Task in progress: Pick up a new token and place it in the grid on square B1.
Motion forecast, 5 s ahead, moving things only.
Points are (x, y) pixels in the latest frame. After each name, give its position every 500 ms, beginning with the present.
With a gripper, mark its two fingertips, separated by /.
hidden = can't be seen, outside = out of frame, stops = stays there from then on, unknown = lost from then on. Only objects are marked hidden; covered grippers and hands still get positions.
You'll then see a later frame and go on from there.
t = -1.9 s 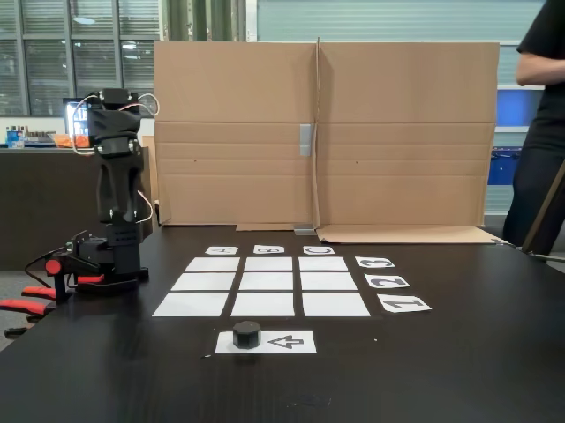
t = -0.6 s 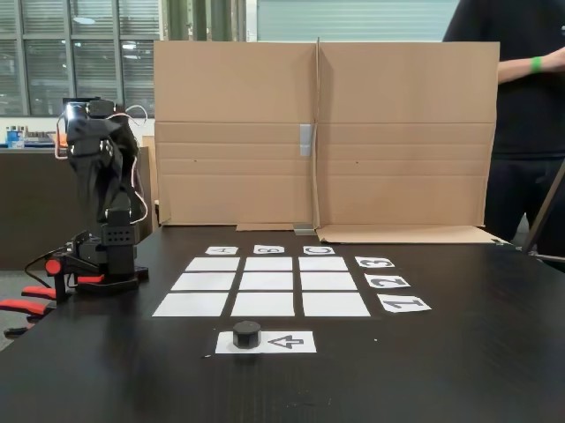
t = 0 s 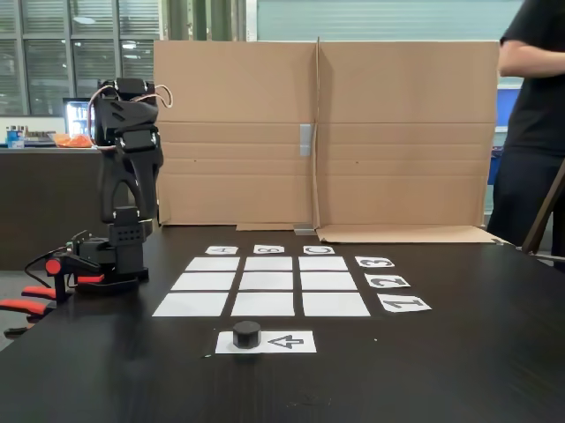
black cylindrical token: (247, 335) (247, 335) (247, 335) (247, 335) (247, 335) (247, 335) (247, 335) (246, 335) (244, 331) (246, 324) (251, 303)
black robot gripper: (148, 216)/(153, 216) (181, 235)/(185, 235) (199, 269)/(206, 266) (213, 299)/(227, 303) (220, 315)/(235, 322) (228, 323)/(246, 332) (238, 330)/(258, 336) (240, 332)/(261, 340) (240, 333)/(256, 340) (242, 326)/(258, 334) (245, 306)/(263, 312)

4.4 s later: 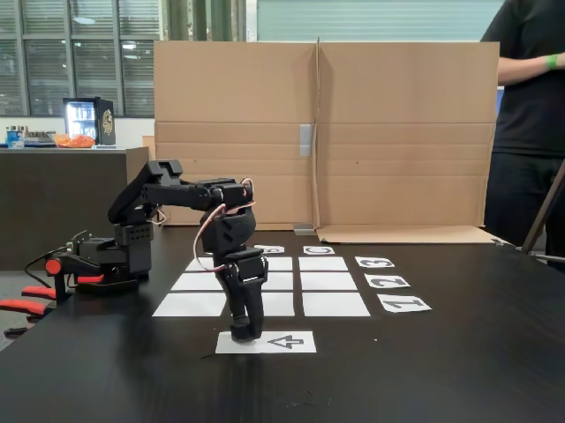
black cylindrical token: (245, 329) (250, 308) (255, 287) (260, 273) (261, 290) (262, 293) (261, 297) stops
black robot gripper: (241, 330)/(257, 338) (244, 310)/(262, 316) (248, 290)/(267, 294) (251, 276)/(271, 279) (253, 292)/(273, 295) (254, 295)/(275, 299) (253, 299)/(274, 303) (253, 300)/(273, 305) (252, 298)/(284, 307) (252, 294)/(286, 302) (257, 262)/(291, 262)

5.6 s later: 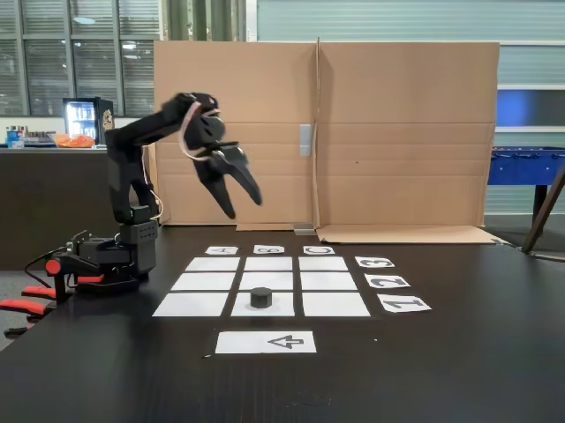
black robot gripper: (233, 219)/(260, 204) (159, 210)/(168, 200) (108, 217)/(98, 187) (103, 234)/(94, 212) (104, 253)/(102, 246) (105, 266)/(107, 265) (105, 269)/(108, 269) stops

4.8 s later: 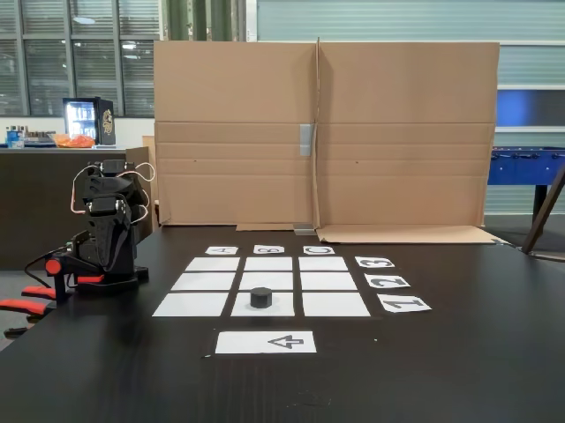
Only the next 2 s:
black robot gripper: (105, 270)/(109, 270) (105, 270)/(109, 270) (105, 270)/(108, 268) (105, 270)/(103, 262) (106, 270)/(99, 255)

